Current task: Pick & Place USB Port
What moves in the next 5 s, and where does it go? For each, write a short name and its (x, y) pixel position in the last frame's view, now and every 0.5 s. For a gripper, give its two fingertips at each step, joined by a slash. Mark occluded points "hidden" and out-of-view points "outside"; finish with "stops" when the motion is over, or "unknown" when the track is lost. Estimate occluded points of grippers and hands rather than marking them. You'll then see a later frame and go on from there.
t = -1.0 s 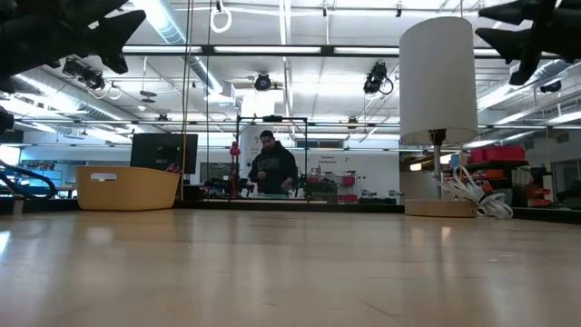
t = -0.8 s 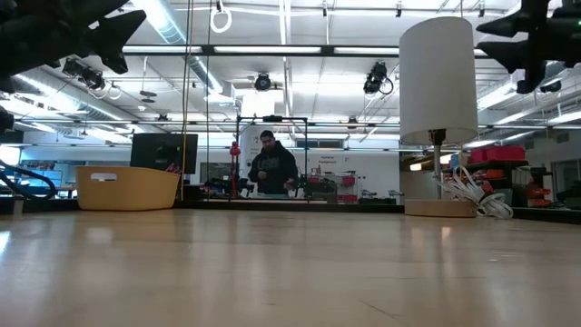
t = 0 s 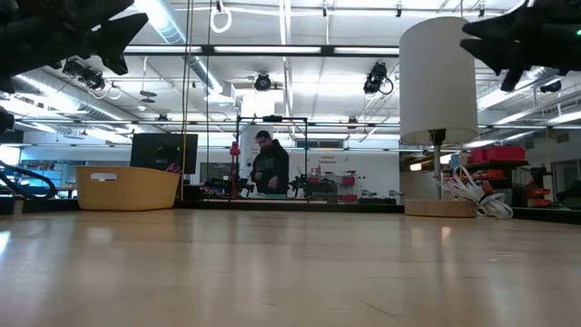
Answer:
robot's left gripper: (149, 18)/(135, 2) (149, 19)/(135, 2) (149, 18)/(135, 2) (149, 19)/(136, 2) (149, 19)/(136, 2) (153, 26)/(144, 12) (159, 88)/(151, 78) stops
robot's right gripper: (459, 31)/(458, 45) (463, 81)/(453, 88) stops

